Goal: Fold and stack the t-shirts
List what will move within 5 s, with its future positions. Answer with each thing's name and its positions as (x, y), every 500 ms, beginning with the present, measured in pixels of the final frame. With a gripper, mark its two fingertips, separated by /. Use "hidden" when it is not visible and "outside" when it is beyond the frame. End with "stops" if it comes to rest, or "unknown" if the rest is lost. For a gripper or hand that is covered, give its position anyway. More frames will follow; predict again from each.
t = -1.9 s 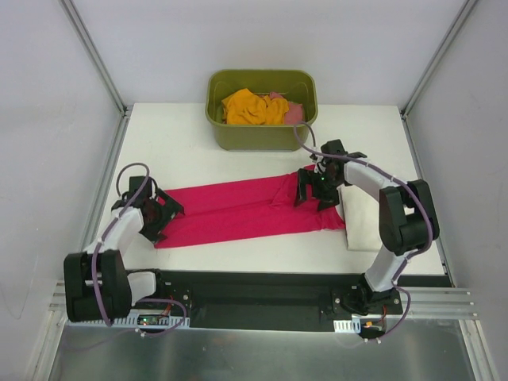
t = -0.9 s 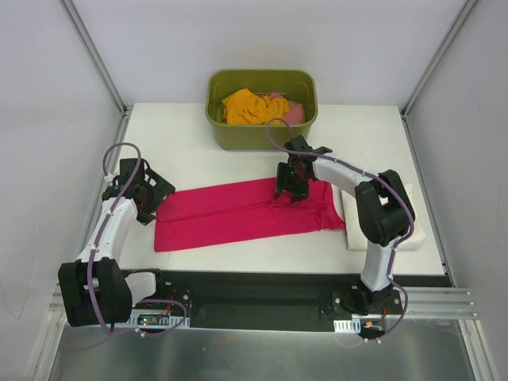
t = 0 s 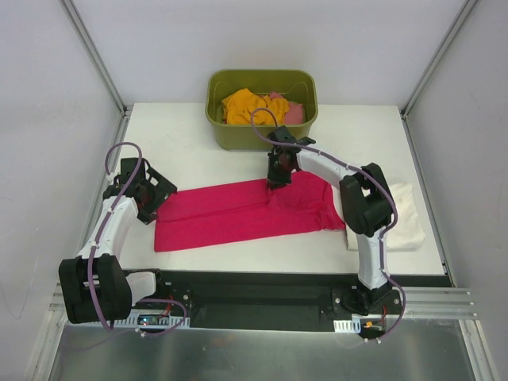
crimson t-shirt: (250, 210) (250, 210) (250, 210) (249, 204) (267, 197) (274, 190) (277, 187) (277, 187) (277, 187) (274, 191) (266, 199)
robot's left gripper: (157, 214)/(174, 193) (162, 213)/(179, 191) (187, 197)/(207, 180) (186, 215)/(206, 198) (202, 220)/(224, 205) (205, 220)/(227, 204) (202, 209)/(223, 194) (178, 215)/(196, 197) (189, 212)/(194, 207) (190, 210)/(190, 209) (169, 208)/(169, 208)
robot's right gripper: (267, 188)/(271, 189) (248, 182)/(270, 185) (287, 205)/(310, 211) (292, 187)/(315, 193) (314, 170)/(335, 177) (318, 160)/(337, 161) (318, 162)/(339, 151) (225, 241)/(236, 216) (213, 258)/(219, 238) (212, 253)/(212, 249) (192, 257)/(193, 256)

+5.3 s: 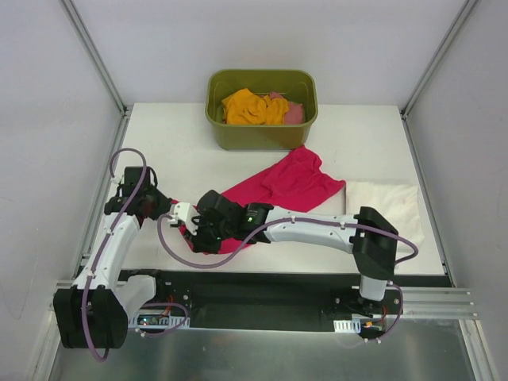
crimson t-shirt: (262, 203) (268, 199) (273, 195) (275, 194) (275, 194) (277, 192) (279, 190) (279, 190) (279, 190) (266, 204) (247, 225)
robot's left gripper: (170, 206)/(170, 206) (207, 181)/(207, 180) (239, 166)/(239, 166) (244, 167)/(251, 163) (229, 169)/(254, 159) (171, 203)/(193, 185) (162, 205)/(185, 187) (153, 210)/(174, 190) (153, 221)/(170, 199) (151, 223)/(168, 200) (145, 224)/(160, 199)
robot's right gripper: (194, 251)/(194, 250) (236, 229)/(237, 229) (269, 211)/(269, 211) (277, 211)/(283, 208) (278, 211)/(301, 202) (236, 217)/(255, 203) (269, 195)/(291, 186) (232, 223)/(247, 201) (238, 230)/(247, 218) (232, 234)/(232, 234) (203, 232)/(203, 232)

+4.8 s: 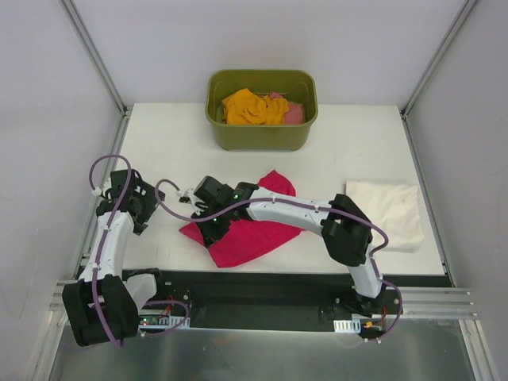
crimson t-shirt: (247, 222) (248, 228) (254, 227) (255, 226) (256, 226) (264, 227) stops
robot's left gripper: (146, 224)/(161, 200) (145, 220)/(160, 196) (150, 218)/(165, 194) (167, 210)/(184, 189) (210, 208)/(230, 193) (228, 225)/(248, 212) (234, 235)/(255, 225) (239, 189)/(255, 183) (249, 193)/(258, 193) (252, 200)/(253, 200) (255, 190)/(256, 190)
robot's right gripper: (207, 245)/(207, 245) (228, 213)/(228, 213) (255, 202)/(255, 202) (277, 208)/(288, 207) (266, 221)/(286, 217) (260, 235)/(280, 234) (278, 208)/(300, 203) (289, 201)/(312, 197) (291, 203)/(311, 203) (288, 202)/(306, 202) (287, 200)/(303, 200)

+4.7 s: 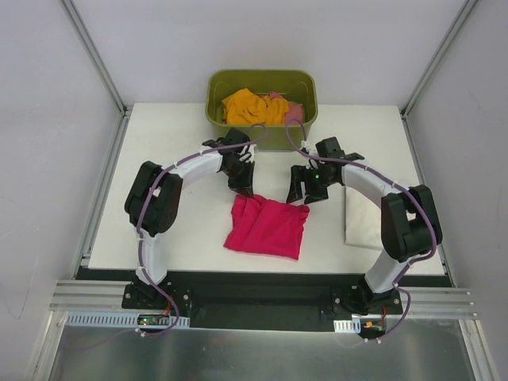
robot's left gripper: (253, 197)/(253, 197) (254, 189)/(256, 189) (249, 193)/(258, 193) (245, 195)/(253, 196) (252, 198)/(252, 198) (247, 193)/(248, 193) (242, 194)/(243, 195) (233, 186)/(258, 187) (189, 184)/(216, 178) (179, 203)/(205, 193) (180, 203)/(206, 193)
robot's right gripper: (288, 202)/(304, 202) (286, 201)/(302, 202) (284, 202)/(299, 203) (286, 205)/(300, 207) (291, 206)/(292, 206) (295, 202)/(295, 202) (303, 204)/(303, 204) (293, 195)/(317, 196) (301, 191)/(326, 192) (287, 220)/(313, 224) (289, 223)/(292, 224)

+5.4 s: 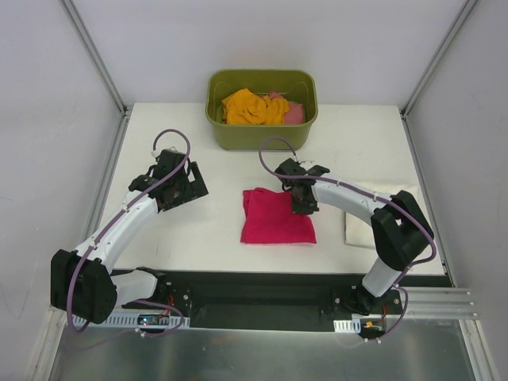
crimson t-shirt: (277, 217) (325, 213) (357, 208) (365, 206) (371, 207) (377, 214) stops
robot's left gripper: (178, 202)/(204, 192) (178, 199)/(205, 188) (180, 190)/(207, 180) (182, 189)/(208, 179) (183, 191)/(209, 181) (183, 191)/(209, 181) (184, 190)/(210, 180) (186, 189)/(212, 179) (185, 187)/(211, 178) (183, 188)/(209, 178) (178, 185)/(205, 174)
robot's right gripper: (305, 212)/(305, 212) (347, 197)/(347, 197) (367, 191)/(367, 191) (374, 188)/(374, 188) (383, 188)/(383, 188) (400, 202)/(401, 201) (409, 205)/(411, 204) (399, 208)/(429, 209) (373, 199)/(402, 205) (358, 200)/(384, 205) (363, 172)/(392, 177)

